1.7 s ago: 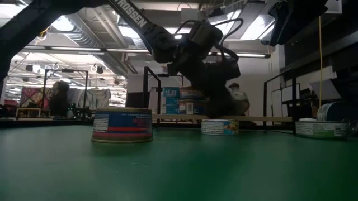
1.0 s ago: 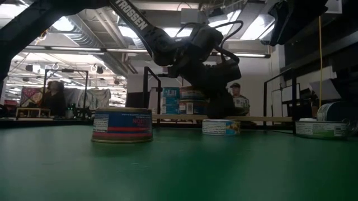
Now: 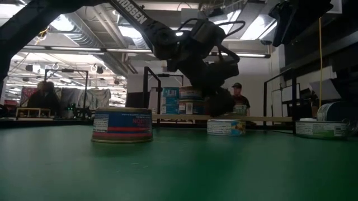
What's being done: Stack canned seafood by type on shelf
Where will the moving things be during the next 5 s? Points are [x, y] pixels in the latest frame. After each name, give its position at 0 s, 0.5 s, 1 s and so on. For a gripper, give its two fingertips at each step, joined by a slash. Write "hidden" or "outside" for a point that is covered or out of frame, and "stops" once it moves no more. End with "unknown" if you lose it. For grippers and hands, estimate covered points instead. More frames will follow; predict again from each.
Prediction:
robot's left gripper: [227, 100]/[233, 111] [230, 98]/[236, 108] [238, 96]/[246, 106] [240, 95]/[248, 105] [240, 95]/[248, 105] [240, 95]/[249, 105] [240, 96]/[249, 105] [240, 96]/[249, 105] [243, 96]/[251, 106] [251, 97]/[259, 105] [275, 90]/[287, 94]
robot's right gripper: [286, 40]/[278, 44] [292, 40]/[282, 45] [320, 49]/[310, 53] outside outside outside outside outside outside outside outside

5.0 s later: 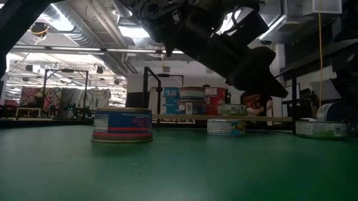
olive green can: hidden hidden hidden hidden hidden hidden [326, 134] [288, 131] [267, 130] [267, 128] [270, 125]
robot's left gripper: [275, 90]/[287, 94] [278, 91]/[290, 94] [279, 91]/[291, 94] [279, 91]/[291, 94] [279, 91]/[290, 94] [279, 91]/[290, 95] [269, 80]/[277, 83] [273, 82]/[274, 91] [261, 99]/[256, 115] [258, 112]/[251, 131] [260, 118]/[253, 139]
robot's right gripper: outside outside outside/[350, 117] outside/[348, 124] outside outside [335, 125]/[334, 125] [277, 120]/[277, 120] [270, 129]/[270, 129] [268, 127]/[268, 127] [269, 124]/[269, 124]

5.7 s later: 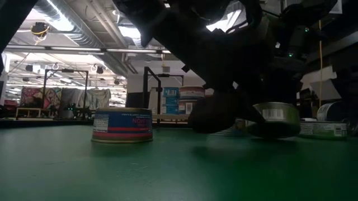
olive green can: [273, 120] [282, 114] [287, 115] [287, 115] [287, 115] [283, 115] [276, 115] [272, 115] stops
robot's left gripper: [267, 97]/[262, 120] [266, 86]/[265, 108] [268, 87]/[268, 108] [269, 88]/[269, 109] [269, 88]/[270, 109] [267, 89]/[272, 108] stops
robot's right gripper: [273, 126]/[273, 126] [286, 129]/[286, 129] [282, 127]/[282, 127] [279, 126]/[279, 127] [281, 125]/[279, 129] [282, 122]/[280, 126] [280, 93]/[279, 100] [281, 62]/[279, 77] [293, 59]/[286, 73] [298, 56]/[290, 69] [297, 74]/[289, 80]

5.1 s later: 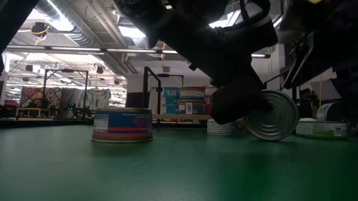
olive green can: [271, 115] [271, 115] [269, 115] [267, 101] [265, 84] [263, 67] [251, 60] [251, 74] [251, 95] [251, 99] [251, 103]
robot's left gripper: [266, 90]/[271, 109] [266, 90]/[271, 109] [266, 90]/[271, 109] [266, 90]/[271, 109] [266, 79]/[272, 97] [241, 45]/[245, 57] [215, 49]/[216, 58] stops
robot's right gripper: [296, 82]/[288, 86] [288, 87]/[283, 90] [288, 102]/[282, 103] [284, 112]/[280, 110] [285, 108]/[282, 107] [281, 66]/[278, 64] [262, 59]/[261, 53] [261, 73]/[260, 68] [260, 92]/[258, 87] [259, 103]/[257, 98] [259, 104]/[257, 99]

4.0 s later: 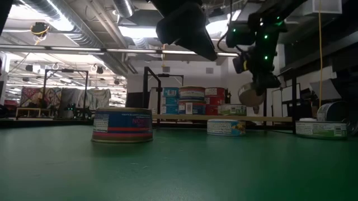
olive green can: [251, 95] [251, 99] [251, 103] [250, 108] [248, 111] stops
robot's left gripper: [214, 50]/[215, 59] [214, 50]/[215, 59] [214, 50]/[215, 59] [214, 50]/[215, 60] [214, 50]/[215, 60] [214, 51]/[215, 60] [214, 51]/[216, 59] [216, 52]/[220, 58] [218, 52]/[222, 56] [242, 60]/[250, 65] [244, 68]/[252, 74]
robot's right gripper: [260, 92]/[258, 87] [259, 103]/[257, 98] [259, 104]/[257, 99] [262, 108]/[257, 99] [269, 108]/[262, 99] [272, 105]/[266, 96] [263, 87]/[261, 86] [262, 52]/[254, 60] [321, 18]/[291, 41] [335, 50]/[311, 57] outside/[339, 104]

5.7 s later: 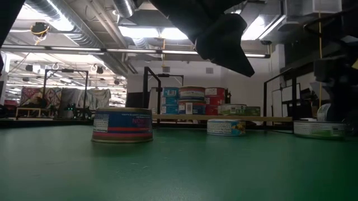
light green tuna can: [319, 130] [314, 130] [313, 130] [319, 130] [320, 129] [307, 124] [299, 118] [299, 117] [298, 116] [291, 99] [284, 68]
robot's left gripper: [244, 68]/[252, 74] [244, 68]/[252, 74] [245, 67]/[253, 73] [259, 59]/[268, 62] [278, 67]/[290, 74] [293, 98]/[303, 116] [294, 100]/[301, 121] [295, 105]/[299, 117] [293, 103]/[299, 115] [287, 89]/[294, 98] [283, 57]/[289, 66]
robot's right gripper: outside/[341, 124] [353, 130]/[338, 125] [345, 128]/[341, 126] [343, 127]/[343, 127] [342, 122]/[342, 122] [324, 108]/[324, 108] [313, 95]/[313, 95] [309, 92]/[309, 92] [319, 88]/[305, 92] [331, 55]/[314, 61] [329, 49]/[316, 53]

